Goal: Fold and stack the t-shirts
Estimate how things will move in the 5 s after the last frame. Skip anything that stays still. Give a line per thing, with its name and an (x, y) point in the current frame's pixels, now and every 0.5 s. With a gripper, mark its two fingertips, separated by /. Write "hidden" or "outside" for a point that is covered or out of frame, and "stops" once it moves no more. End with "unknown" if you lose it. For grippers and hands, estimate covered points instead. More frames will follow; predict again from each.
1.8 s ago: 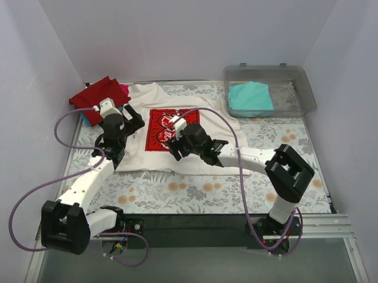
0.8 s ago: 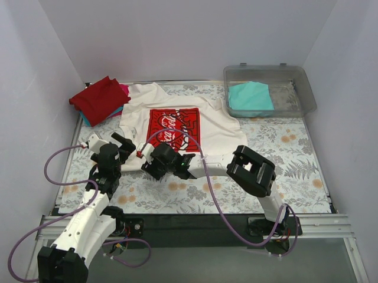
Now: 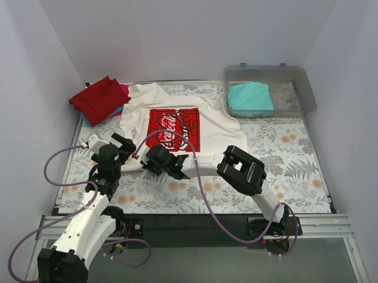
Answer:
robot's left gripper: (116, 153)/(130, 140) (117, 154)/(131, 141) (130, 157)/(145, 147) (140, 158)/(154, 150) (142, 157)/(149, 153) (145, 141)/(146, 140) (141, 131)/(143, 130) (136, 129)/(147, 120) (132, 138)/(145, 131) (136, 149)/(150, 143) (140, 144)/(143, 143)
robot's right gripper: (148, 166)/(149, 164) (149, 143)/(150, 142) (155, 131)/(156, 130) (156, 133)/(157, 132) (158, 136)/(160, 135) (164, 139)/(168, 136) (173, 148)/(180, 143) (167, 161)/(173, 154) (158, 161)/(164, 154) (165, 162)/(172, 155) (168, 163)/(175, 156)

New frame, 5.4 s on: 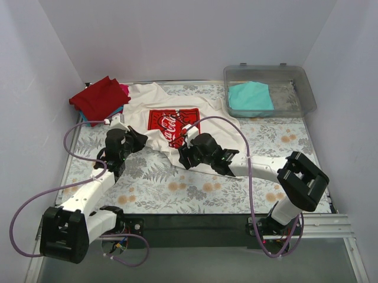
robot's left gripper: (146, 137)/(147, 136) (146, 131)/(147, 130) (145, 127)/(148, 124) (128, 137)/(142, 126) (134, 155)/(146, 144) (138, 149)/(143, 145) (139, 147)/(140, 146) (137, 148)/(138, 147) (139, 147)/(141, 146) (140, 147)/(141, 147) (132, 143)/(133, 143)
robot's right gripper: (179, 160)/(187, 153) (184, 160)/(193, 154) (185, 159)/(194, 152) (187, 160)/(196, 154) (188, 161)/(197, 155) (193, 163)/(202, 157) (204, 165)/(214, 160) (230, 171)/(243, 168) (232, 176)/(245, 175) (237, 178)/(239, 178) (229, 184)/(231, 184)

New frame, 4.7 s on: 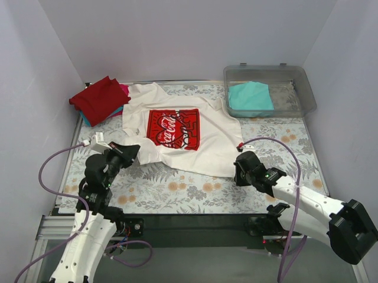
white Coca-Cola t-shirt: (180, 133) (180, 137) (180, 139) (181, 139) (179, 141) (178, 143) (176, 143) (175, 141) stops
robot's left gripper: (138, 145)/(139, 145) (128, 145)/(129, 144) (126, 149)/(128, 148) (126, 149)/(128, 149) (119, 149)/(121, 149) (127, 151)/(129, 150) (136, 145)/(137, 144) (134, 137)/(136, 136) (137, 130)/(139, 129) (139, 122)/(141, 122) (138, 114)/(139, 114)
robot's right gripper: (234, 179)/(236, 179) (226, 189)/(228, 189) (230, 189)/(233, 189) (235, 184)/(238, 184) (233, 184)/(235, 184) (235, 187)/(237, 186) (237, 180)/(239, 180) (239, 170)/(241, 169) (237, 169)/(239, 168) (236, 162)/(238, 162) (239, 160)/(241, 160)

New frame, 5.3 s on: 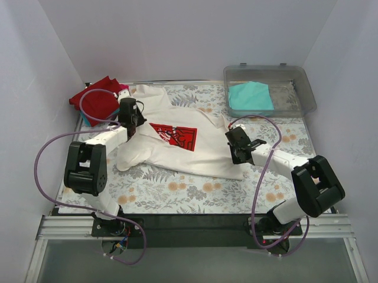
white Coca-Cola t-shirt: (175, 139) (176, 139) (176, 139) (179, 143) (183, 151) (185, 159) stops
robot's left gripper: (139, 117)/(141, 117) (130, 120)/(147, 111) (149, 137)/(166, 131) (157, 153)/(173, 147) (165, 170)/(182, 165) (163, 177)/(180, 172) (170, 171)/(187, 167) (172, 170)/(189, 167) (169, 176)/(187, 172) (169, 177)/(186, 173) (169, 173)/(187, 170)
robot's right gripper: (238, 159)/(240, 159) (227, 138)/(239, 136) (212, 138)/(223, 135) (213, 150)/(223, 148) (219, 158)/(229, 157) (224, 163)/(237, 161) (219, 152)/(231, 151) (222, 150)/(234, 149) (226, 139)/(238, 138) (232, 128)/(242, 128) (231, 125)/(242, 124)

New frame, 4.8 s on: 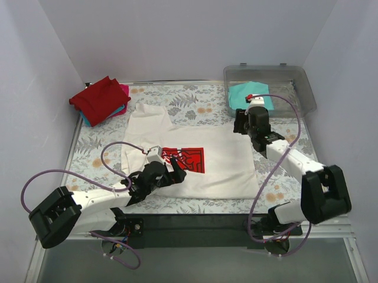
white Coca-Cola t-shirt: (187, 157) (187, 157) (190, 156) (198, 154) (200, 152) (203, 152) (206, 153) stops
robot's left gripper: (168, 176)/(186, 172) (172, 173)/(189, 171) (177, 172)/(195, 169) (183, 170)/(201, 170) (150, 177)/(169, 168) (134, 186)/(156, 179) (143, 189)/(164, 181) (146, 200)/(164, 197) (146, 197)/(162, 195) (151, 197)/(156, 196) (155, 185)/(157, 185)
robot's right gripper: (235, 123)/(246, 122) (219, 152)/(230, 150) (221, 154)/(231, 153) (231, 150)/(242, 150) (232, 143)/(243, 144) (239, 141)/(250, 143) (245, 150)/(257, 153) stops

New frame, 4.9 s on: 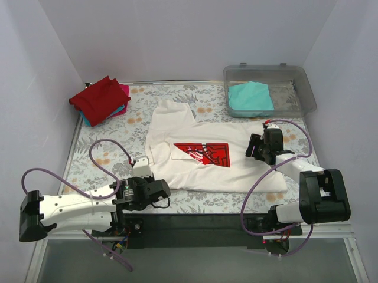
robot's left gripper: (153, 188)/(155, 188) (149, 193)/(158, 192) (140, 179)/(158, 172) (143, 178)/(163, 172) (141, 186)/(162, 182) (143, 190)/(162, 186) (154, 189)/(159, 188) (152, 188)/(154, 187) (150, 186)/(153, 185) (147, 187)/(166, 181) (135, 195)/(156, 190)
robot's right gripper: (247, 152)/(259, 154) (247, 152)/(259, 154) (229, 149)/(241, 148) (188, 174)/(197, 166) (185, 185)/(194, 176) (189, 189)/(199, 181) (191, 190)/(201, 182) (198, 185)/(200, 184) (201, 186)/(203, 185) (196, 189)/(204, 180) (176, 179)/(183, 170)

